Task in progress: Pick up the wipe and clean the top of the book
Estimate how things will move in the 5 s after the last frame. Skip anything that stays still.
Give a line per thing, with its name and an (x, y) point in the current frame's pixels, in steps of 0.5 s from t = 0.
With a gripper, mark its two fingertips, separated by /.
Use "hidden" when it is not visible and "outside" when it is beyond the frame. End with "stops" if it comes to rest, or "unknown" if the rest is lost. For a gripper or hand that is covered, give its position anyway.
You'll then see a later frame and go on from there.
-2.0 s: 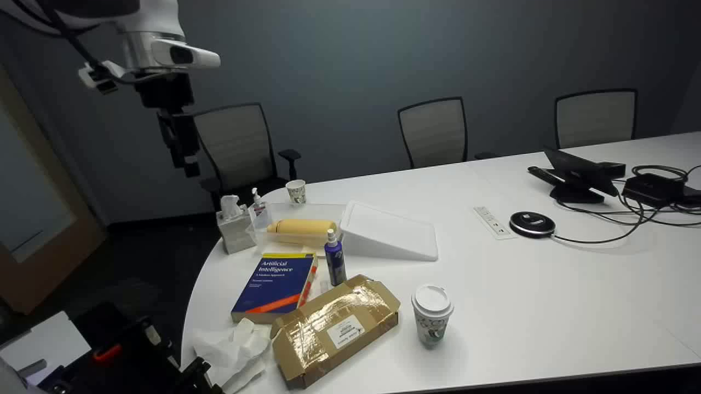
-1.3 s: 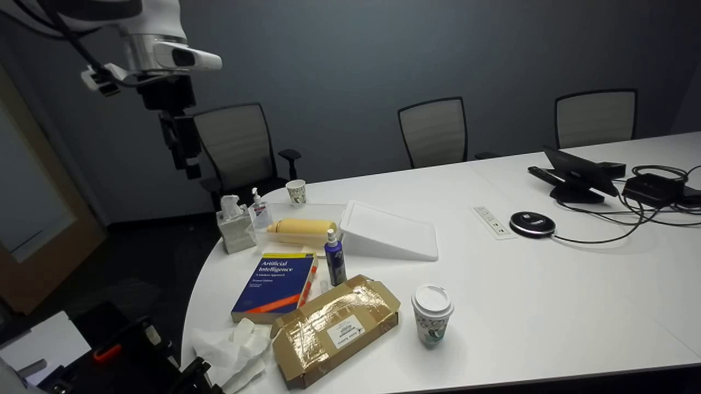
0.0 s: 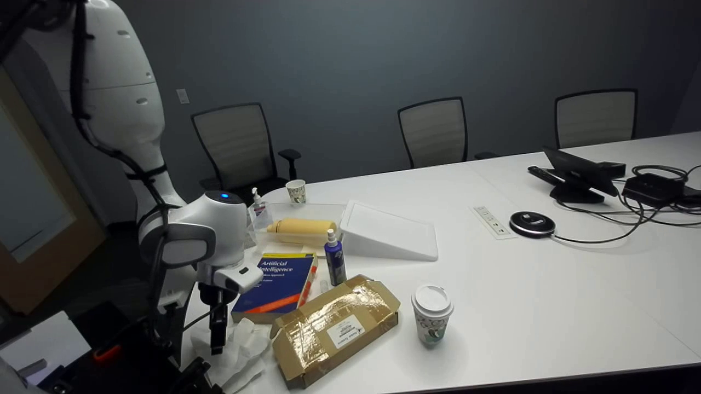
white wipe: (230, 352) (231, 354) (228, 364) (234, 346) (243, 317) (252, 284) (257, 288) (266, 288) (272, 274) (264, 266) (270, 273)
gripper: (218, 351)/(218, 322) (216, 379)/(219, 353) (228, 373)/(229, 365) (243, 349)/(243, 348) (256, 294)/(256, 293) (259, 265)/(259, 264) (261, 289)/(261, 288) (270, 288)/(270, 288) (277, 274)/(276, 274) (266, 263)/(265, 262) (271, 273)/(271, 273)

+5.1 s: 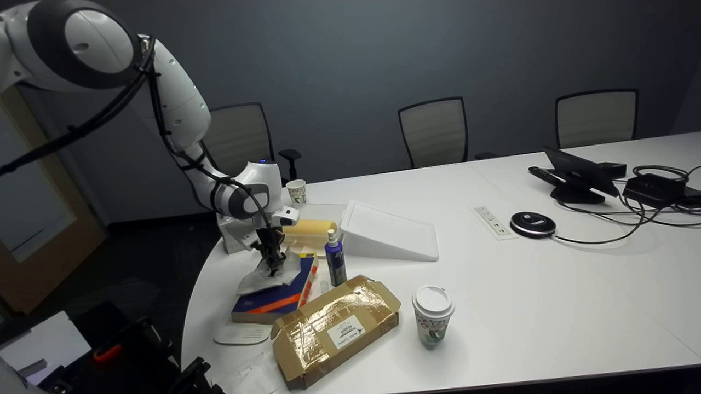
white wipe: (272, 275) (288, 273) (279, 270) (270, 279) (266, 293) (269, 291) (265, 292) (247, 298) (260, 306) (267, 298) (254, 285)
gripper: (274, 274)/(274, 273) (292, 273)/(291, 273) (280, 267)/(280, 267) (269, 279)/(269, 278) (272, 297)/(272, 297) (282, 296)/(282, 296) (271, 287)/(271, 286) (252, 297)/(252, 297) (265, 307)/(265, 306) (275, 299)/(275, 299) (260, 283)/(259, 282)

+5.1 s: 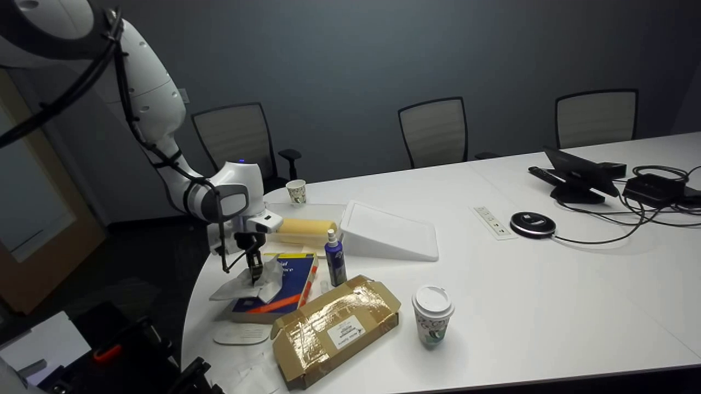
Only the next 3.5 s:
white wipe: (252, 283) (245, 289) (243, 291) (227, 276) (211, 274) (211, 276) (222, 279) (228, 281)
gripper: (257, 282)/(257, 281) (252, 289)/(252, 289) (252, 291)/(252, 291) (229, 270)/(228, 269) (208, 266)/(208, 266) (213, 273)/(212, 273) (232, 280)/(225, 278) (248, 254)/(230, 246)

